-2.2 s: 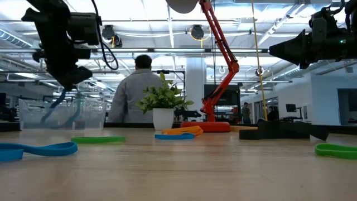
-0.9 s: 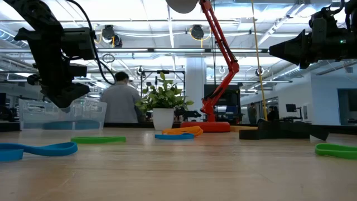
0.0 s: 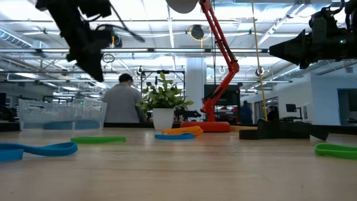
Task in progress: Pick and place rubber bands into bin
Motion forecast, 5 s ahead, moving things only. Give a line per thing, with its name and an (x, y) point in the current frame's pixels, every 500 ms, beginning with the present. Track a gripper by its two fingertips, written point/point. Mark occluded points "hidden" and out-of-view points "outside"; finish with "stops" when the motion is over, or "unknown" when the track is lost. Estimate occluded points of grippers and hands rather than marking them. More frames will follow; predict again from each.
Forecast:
robot's left gripper: (102, 81)/(104, 81) (117, 59)/(116, 56) (107, 43)/(104, 39) (105, 65)/(101, 62) (109, 92)/(103, 85) (118, 93)/(110, 85) (115, 92)/(110, 89) (108, 120)/(103, 120) (97, 144)/(91, 146) stops

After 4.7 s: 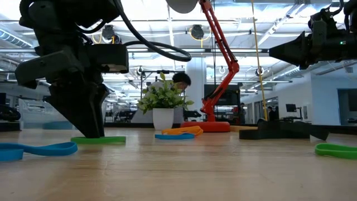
green rubber band: (98, 140) (99, 140) (103, 124) (116, 55) (111, 31) (85, 69) (76, 92) (73, 103) (71, 111) (71, 117) (71, 124)
robot's left gripper: (96, 145)/(91, 147) (95, 146)/(94, 146) (98, 129)/(98, 129) (120, 35)/(120, 35) (114, 29)/(114, 29) (86, 66)/(86, 66) (76, 89)/(76, 89) (71, 103)/(71, 103) (70, 104)/(70, 105) (69, 103)/(71, 105) (75, 92)/(78, 94)

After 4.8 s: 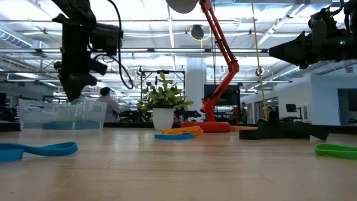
blue rubber band: (40, 149) (40, 149) (40, 149) (40, 149) (40, 149) (40, 149) (40, 149) (40, 149) (49, 134) (83, 68) (120, 15)
robot's left gripper: (71, 100)/(73, 103) (92, 73)/(94, 72) (102, 54)/(100, 48) (96, 66)/(87, 61) (92, 82)/(76, 78) (87, 118)/(65, 117) (78, 135)/(53, 136) (77, 155)/(52, 159) (72, 155)/(70, 155) (121, 44)/(121, 44) (128, 14)/(128, 14)

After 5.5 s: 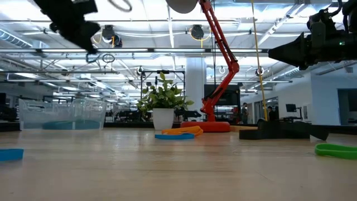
blue rubber band: (93, 56) (70, 84) (71, 96) (72, 108) (72, 119) (71, 122) stops
robot's left gripper: (95, 53)/(95, 54) (73, 80)/(73, 81) (70, 103)/(70, 103) (70, 105)/(71, 105) (68, 105)/(73, 109) (91, 91)/(95, 94) (140, 19)/(136, 1) (121, 19)/outside (78, 91)/(33, 80) (60, 129)/(10, 131) (35, 152)/(0, 156)

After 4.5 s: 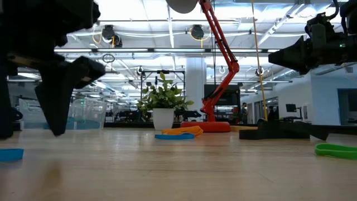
blue rubber band: (10, 155) (11, 156) (9, 157) (24, 133) hidden (137, 12) (109, 36) (79, 71) (63, 99) (62, 114) (65, 115)
robot's left gripper: (60, 129)/(10, 131) (35, 152)/(0, 156) (4, 156)/outside (45, 138)/(44, 138) outside outside (107, 33)/(107, 33) (78, 59)/(78, 59) (62, 92)/(62, 92) (58, 104)/(59, 104) (62, 103)/(64, 105)

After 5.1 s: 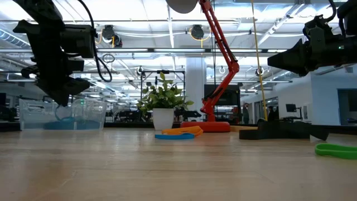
robot's left gripper: (61, 103)/(65, 105) (89, 81)/(97, 82) (133, 34)/(132, 25) (110, 18)/(104, 7) (94, 23)/(87, 13) (94, 24)/(87, 13) (93, 27)/(86, 17) (91, 35)/(84, 26) (91, 37)/(84, 29) stops
robot's right gripper: (270, 63)/(270, 65) (270, 63)/(270, 65) (270, 62)/(270, 63) (266, 47)/(265, 48) (237, 55)/(237, 54) (211, 72)/(208, 70) (191, 97)/(188, 93) (192, 117)/(189, 111) (194, 118)/(189, 113) (192, 132)/(188, 126) (190, 129)/(190, 128)

